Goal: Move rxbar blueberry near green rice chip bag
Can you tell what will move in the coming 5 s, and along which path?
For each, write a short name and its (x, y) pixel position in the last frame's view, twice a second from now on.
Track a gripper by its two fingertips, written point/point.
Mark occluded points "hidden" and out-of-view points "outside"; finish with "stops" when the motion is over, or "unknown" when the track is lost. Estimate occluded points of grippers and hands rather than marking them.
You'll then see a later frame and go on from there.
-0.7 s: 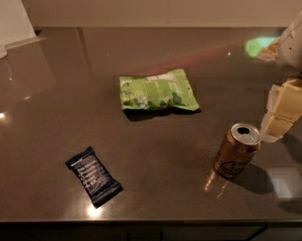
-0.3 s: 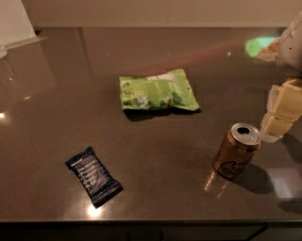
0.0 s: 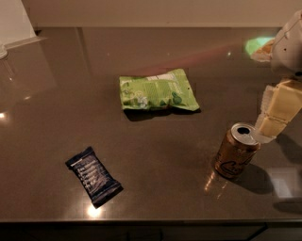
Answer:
robot gripper: (260, 140)/(252, 57) (230, 147)/(220, 67) (198, 160)/(190, 78) (165, 176)/(161, 91) (143, 189)/(148, 103) (127, 200)/(142, 116) (110, 212)/(137, 128) (96, 222)/(125, 137) (87, 220)/(112, 148) (84, 208)/(101, 158) (86, 190)/(96, 164)

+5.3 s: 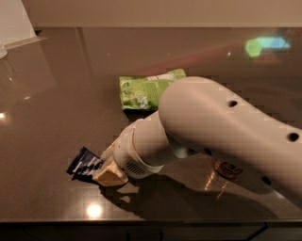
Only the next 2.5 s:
blue rxbar snack bar: (96, 169) (112, 155) (129, 133) (138, 116) (143, 107) (146, 102)
robot gripper: (94, 178)/(102, 158) (110, 145)/(113, 140) (120, 121)/(124, 115) (130, 102)/(133, 97) (139, 92)/(142, 87) (144, 86)/(147, 80)

